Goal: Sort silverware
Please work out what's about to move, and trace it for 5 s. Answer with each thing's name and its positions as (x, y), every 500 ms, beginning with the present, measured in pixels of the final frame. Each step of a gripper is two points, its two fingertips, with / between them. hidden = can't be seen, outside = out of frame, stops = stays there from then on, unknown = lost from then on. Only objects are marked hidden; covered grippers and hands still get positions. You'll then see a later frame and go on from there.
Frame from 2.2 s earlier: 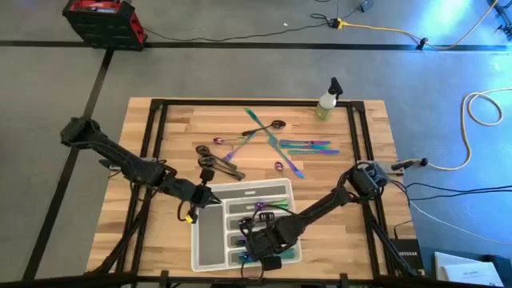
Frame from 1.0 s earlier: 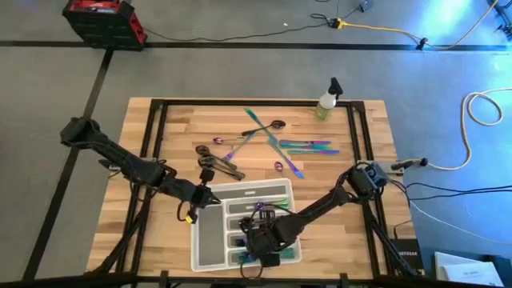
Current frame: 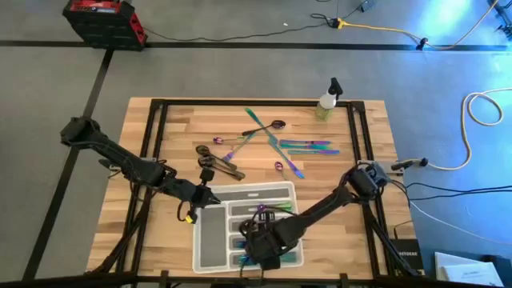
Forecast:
left gripper: (221, 203)/(221, 202) (222, 196)/(222, 194) (218, 188)/(224, 176) (218, 181)/(225, 165) (220, 180)/(226, 162) (218, 184)/(224, 165) (216, 189)/(221, 168) (215, 191)/(220, 170) (214, 189)/(218, 170) (216, 181)/(219, 170) (217, 175)/(219, 168)
right gripper: (249, 246)/(249, 240) (248, 242)/(248, 235) (256, 230)/(255, 224) (265, 226)/(264, 220) stops

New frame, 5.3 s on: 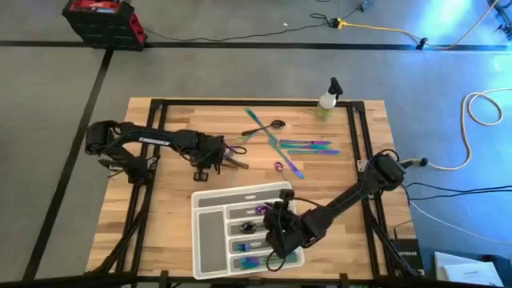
black spoon: (218, 166) (223, 166) (237, 177) (245, 183) (250, 188) (253, 192) stops
left gripper: (218, 172)/(220, 166) (221, 171)/(222, 167) (231, 181)/(233, 178) (238, 188)/(240, 185) (244, 194)/(246, 191) (248, 199)/(250, 196) stops
right gripper: (266, 225)/(265, 218) (259, 223)/(260, 213) (252, 218)/(262, 211) (249, 214)/(262, 209) (248, 211)/(261, 208) (247, 207)/(260, 206) (248, 203)/(259, 202) (249, 199)/(259, 199) (249, 195)/(259, 196) (249, 191)/(260, 193) (249, 189)/(257, 191)

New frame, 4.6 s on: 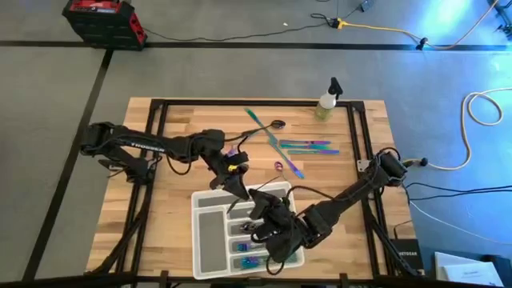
black spoon: (252, 193) (252, 191) (252, 193) (254, 207) (253, 224) (256, 227) (259, 226) stops
left gripper: (246, 200)/(249, 198) (244, 200)/(249, 196) (241, 199)/(248, 193) (235, 187)/(245, 180) (227, 180)/(230, 164) (220, 183)/(219, 165) (218, 186)/(215, 170) stops
right gripper: (249, 190)/(260, 193) (249, 189)/(256, 191) (249, 190)/(254, 191) (251, 205)/(255, 203) (252, 223)/(254, 220) (254, 228)/(254, 224) stops

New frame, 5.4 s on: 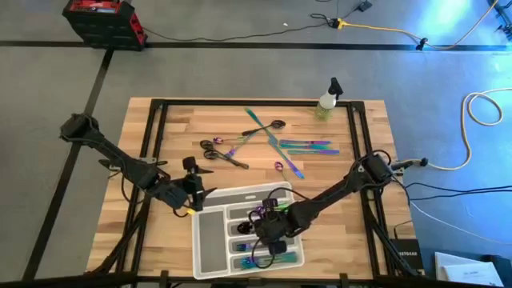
left gripper: (217, 188)/(214, 172) (217, 188)/(214, 172) (217, 188)/(214, 172) (217, 188)/(214, 172) (217, 188)/(214, 172) (217, 188)/(214, 172) (217, 188)/(214, 172) (217, 185)/(214, 169) (217, 168)/(217, 154) (219, 168)/(223, 153) (218, 168)/(222, 156)
right gripper: (258, 229)/(258, 225) (258, 229)/(258, 225) (257, 229)/(257, 225) (254, 229)/(254, 225) (251, 230)/(251, 226) (251, 230)/(251, 226) (250, 231)/(250, 223) (254, 227)/(252, 219) (256, 218)/(255, 210) stops

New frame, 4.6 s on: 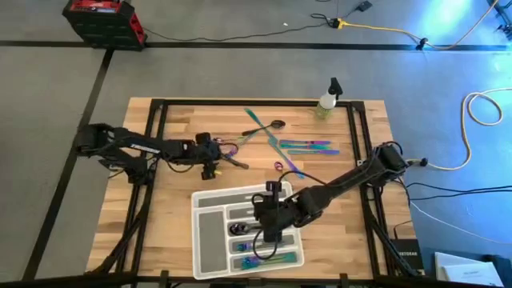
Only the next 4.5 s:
black spoon: (226, 159) (223, 159) (220, 160) (221, 161) (234, 172) (241, 187) (244, 191) (245, 194) stops
left gripper: (219, 169)/(224, 154) (218, 168)/(222, 156) (217, 168)/(219, 159) (218, 167)/(219, 161) (225, 176)/(226, 172) (230, 192)/(231, 188) (232, 198)/(233, 194) (233, 200)/(234, 196) stops
right gripper: (257, 217)/(255, 209) (257, 217)/(255, 209) (257, 217)/(255, 209) (256, 216)/(254, 208) (249, 216)/(248, 206) (243, 218)/(243, 205) (240, 214)/(241, 200) (238, 206)/(238, 193) (240, 203)/(240, 194) (241, 200)/(241, 194)

